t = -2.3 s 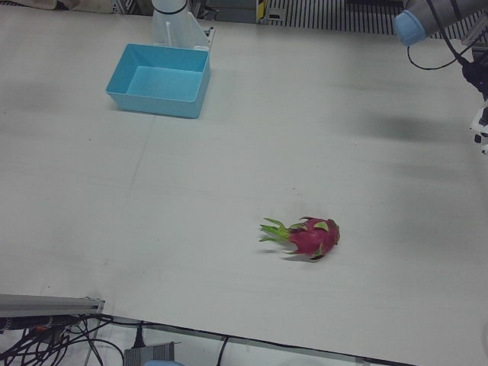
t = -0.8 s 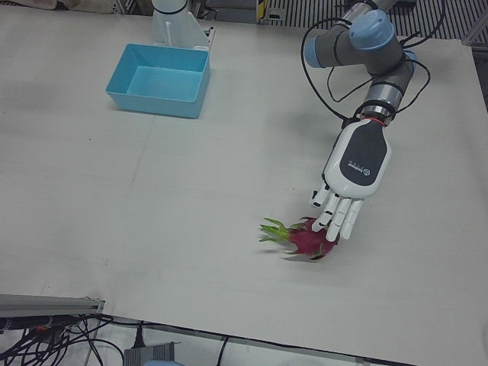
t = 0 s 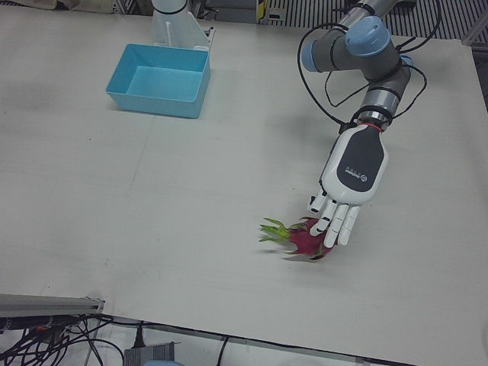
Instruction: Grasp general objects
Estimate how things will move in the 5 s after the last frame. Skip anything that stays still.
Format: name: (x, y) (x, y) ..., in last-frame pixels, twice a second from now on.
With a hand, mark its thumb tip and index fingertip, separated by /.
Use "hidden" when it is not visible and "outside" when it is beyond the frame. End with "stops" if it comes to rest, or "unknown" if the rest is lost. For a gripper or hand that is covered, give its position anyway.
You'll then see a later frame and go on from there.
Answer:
white five-fingered robot hand: (329, 197)/(313, 210) (331, 197)/(315, 210) (332, 196)/(316, 210) (330, 202)/(314, 217) (324, 211)/(309, 227) (319, 220)/(303, 238) (311, 222)/(295, 240) (303, 221)/(286, 239) (300, 222)/(284, 239) (302, 223)/(287, 240) (304, 225)/(290, 242)

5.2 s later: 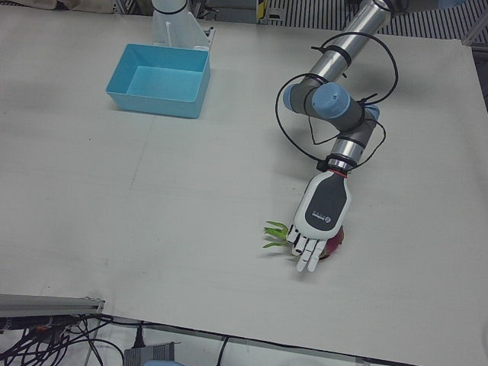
pink dragon fruit with green leaves: (311, 239) (320, 227) (329, 216) (338, 215) (346, 213) (348, 211) stops
white five-fingered robot hand: (305, 225)/(291, 242) (308, 225)/(288, 250) (311, 226)/(286, 257) (311, 224)/(292, 246) (310, 222)/(298, 235) (314, 217)/(302, 230) (320, 210)/(308, 229) (328, 206)/(315, 227) (338, 208)/(325, 228) (343, 209)/(331, 229) (346, 212)/(334, 232)

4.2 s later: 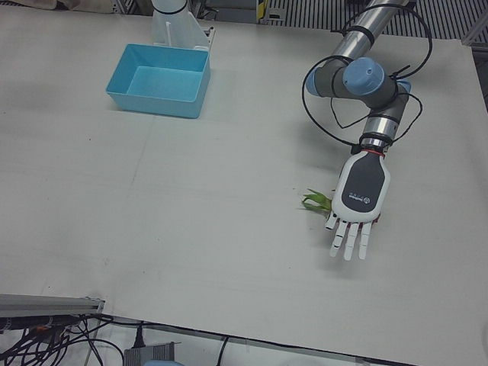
pink dragon fruit with green leaves: (348, 210) (348, 209) (349, 208) (350, 207) (350, 207) (351, 207) (352, 207) (353, 207) (351, 206) (331, 195) (311, 185)
white five-fingered robot hand: (342, 208)/(329, 228) (344, 210)/(332, 230) (347, 212)/(335, 233) (349, 214)/(338, 235) (349, 216)/(338, 237) (349, 217)/(338, 237) (350, 217)/(340, 234) (351, 217)/(341, 231) (349, 216)/(340, 227) (333, 205)/(321, 215) (316, 194)/(301, 203)

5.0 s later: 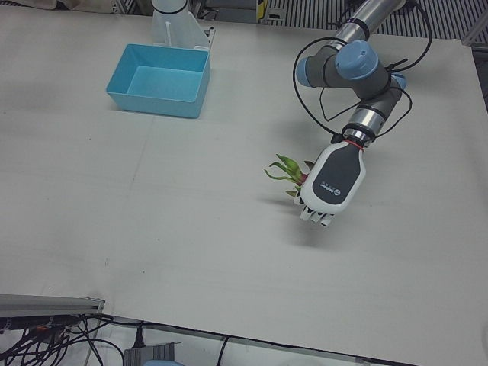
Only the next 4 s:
pink dragon fruit with green leaves: (310, 184) (274, 134) (237, 90) (197, 57) (175, 42) (176, 54) (178, 66) (180, 73) (183, 75)
white five-fingered robot hand: (315, 193)/(300, 202) (275, 144)/(258, 150) (235, 101)/(216, 103) (192, 67)/(174, 69) (165, 47)/(147, 47) (161, 45)/(139, 41) (157, 44)/(132, 35) (169, 59)/(143, 50) (196, 88)/(172, 82)

